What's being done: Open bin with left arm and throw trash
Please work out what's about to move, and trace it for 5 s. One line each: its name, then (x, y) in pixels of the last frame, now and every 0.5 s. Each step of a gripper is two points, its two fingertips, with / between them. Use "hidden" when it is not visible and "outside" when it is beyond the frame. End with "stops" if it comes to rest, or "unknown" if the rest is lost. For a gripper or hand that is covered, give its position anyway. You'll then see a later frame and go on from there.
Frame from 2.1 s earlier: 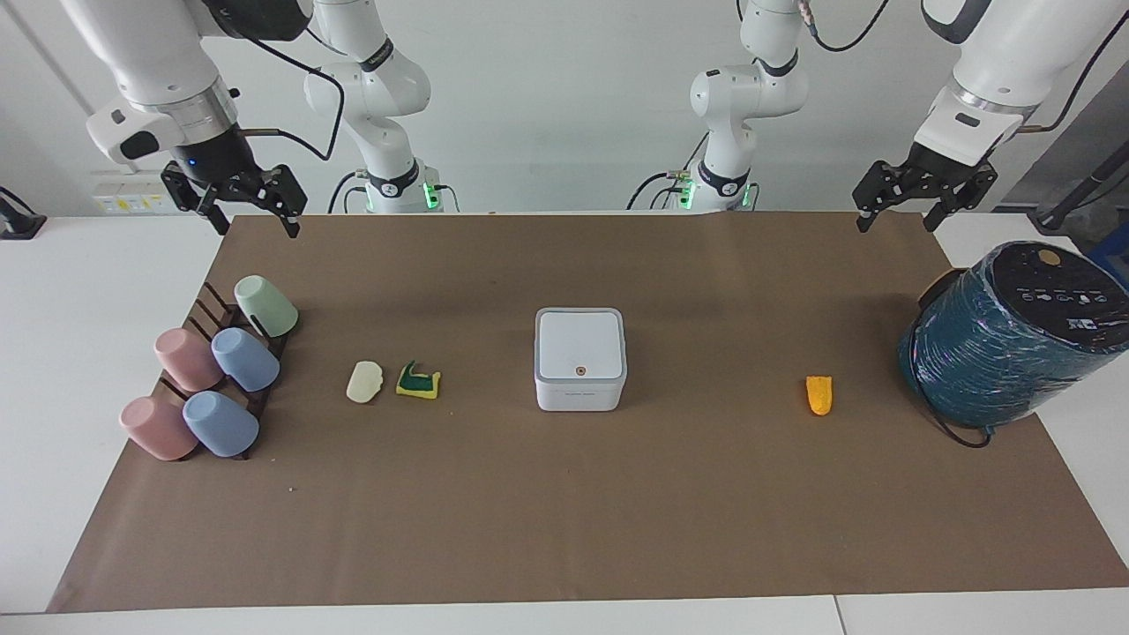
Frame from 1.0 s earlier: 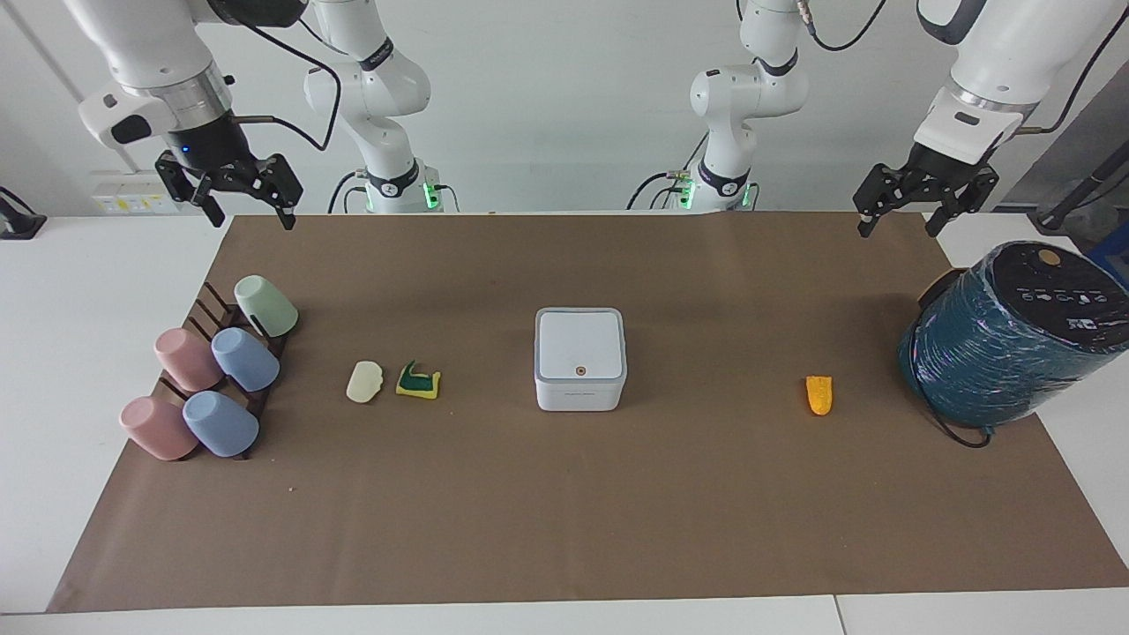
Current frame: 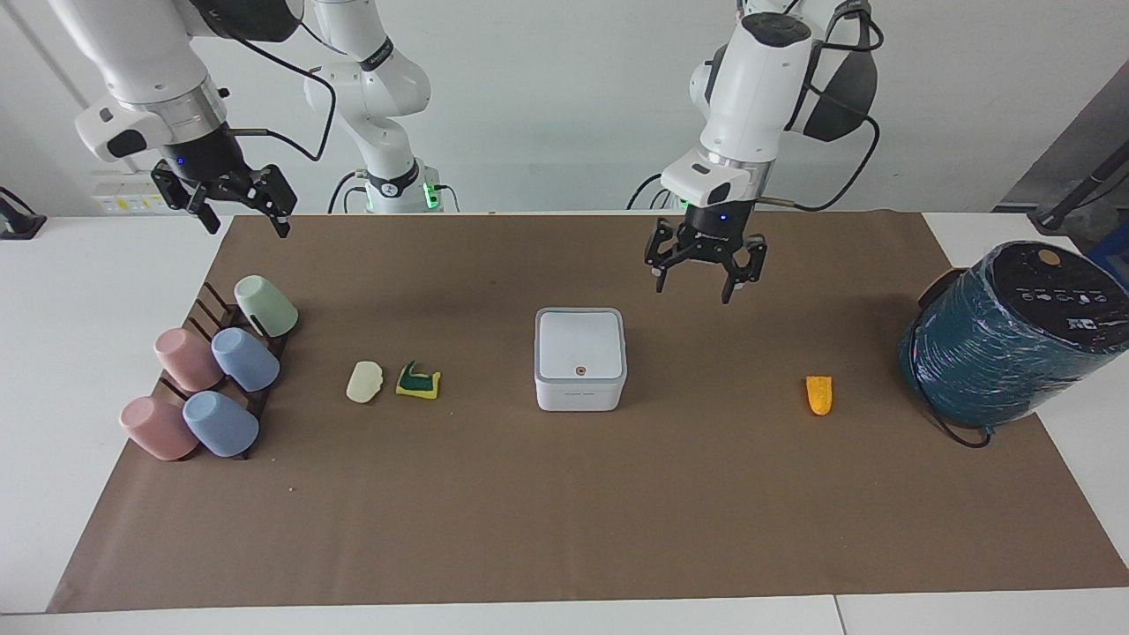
cream-colored scrap: (363, 381) (363, 381) (363, 381) (363, 381) (363, 381) (363, 382) (360, 384) (383, 373) (493, 354) (569, 347) (574, 346)
robot's left gripper: (660, 292)/(720, 302) (622, 339)/(632, 341) (605, 352)/(606, 353) (591, 369)/(591, 370) (584, 366)/(585, 366) (608, 316)/(608, 316) (637, 274)/(637, 274) (690, 299)/(690, 299) (753, 346)/(780, 349) (805, 356)/(855, 368) (810, 379)/(863, 391)
robot's right gripper: (217, 229)/(282, 232) (225, 240)/(289, 243) (277, 300)/(338, 299) (346, 370)/(401, 367) (358, 379)/(411, 375) (333, 388)/(384, 383) (348, 391)/(364, 389) (370, 377)/(374, 377) (495, 355)/(499, 356) (569, 349)/(572, 350) (567, 347)/(583, 351)

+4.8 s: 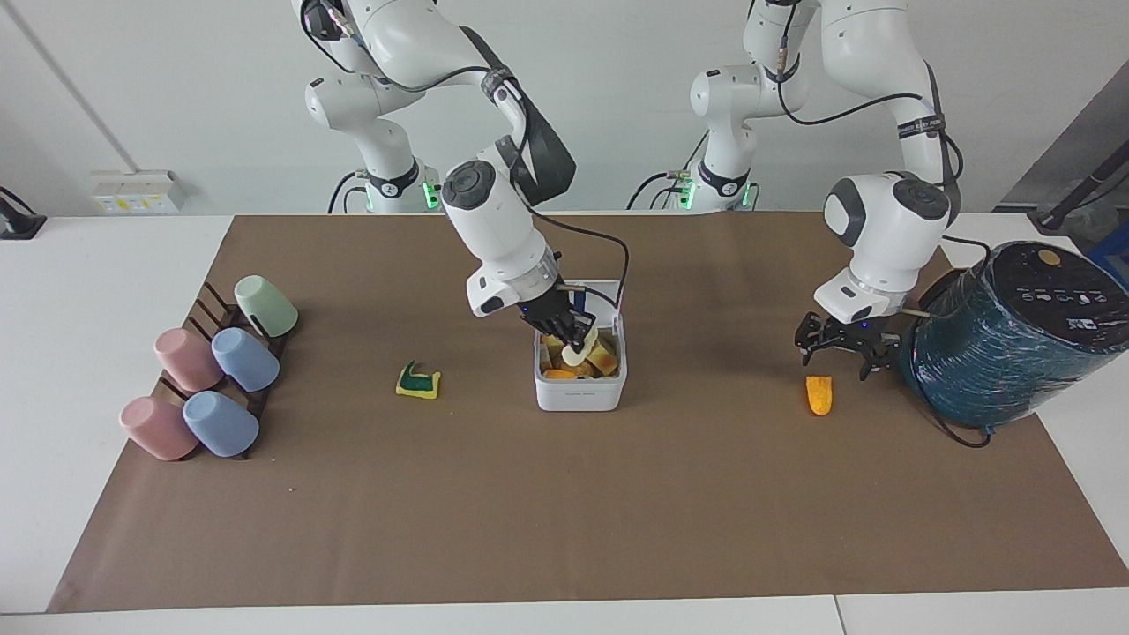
green and yellow sponge piece: (418, 381) (418, 381) (418, 381) (418, 381) (418, 381) (417, 383) (417, 383) (429, 372) (482, 353) (540, 355) (574, 360)
orange scrap: (819, 393) (821, 395) (822, 395) (780, 375) (683, 354) (608, 347) (595, 356) stops
robot's left gripper: (809, 365)/(862, 378) (808, 391)/(857, 401) (816, 398)/(835, 401) (778, 373)/(798, 376) (670, 357)/(689, 359) (589, 330)/(607, 334) (577, 318)/(626, 327) (655, 316)/(709, 319) (769, 306)/(823, 303) (841, 262)/(901, 260) (886, 239)/(944, 233)
robot's right gripper: (574, 349)/(578, 350) (555, 342)/(592, 351) (466, 367)/(516, 372) (386, 387)/(436, 383) (387, 381)/(435, 378) (395, 382)/(432, 380) (412, 383)/(416, 383) (425, 363)/(428, 363) (536, 337)/(539, 338) (572, 336)/(579, 337) (555, 335)/(591, 342)

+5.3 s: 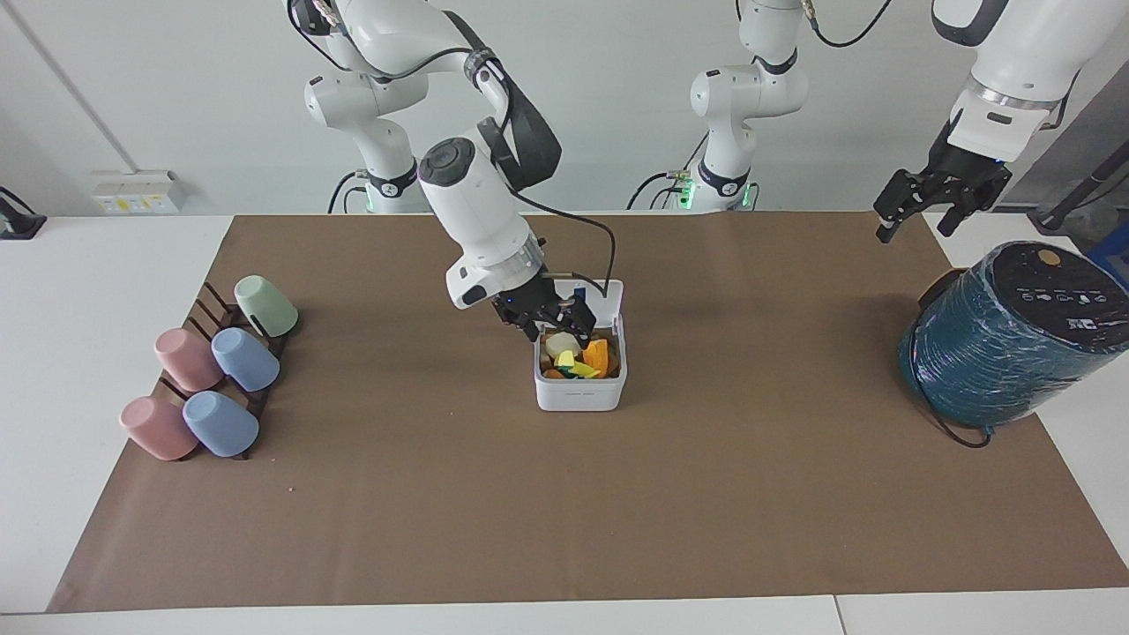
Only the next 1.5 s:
robot's right gripper: (540, 337)/(587, 344) (412, 338)/(471, 343) (284, 281)/(347, 286) (232, 224)/(295, 231)

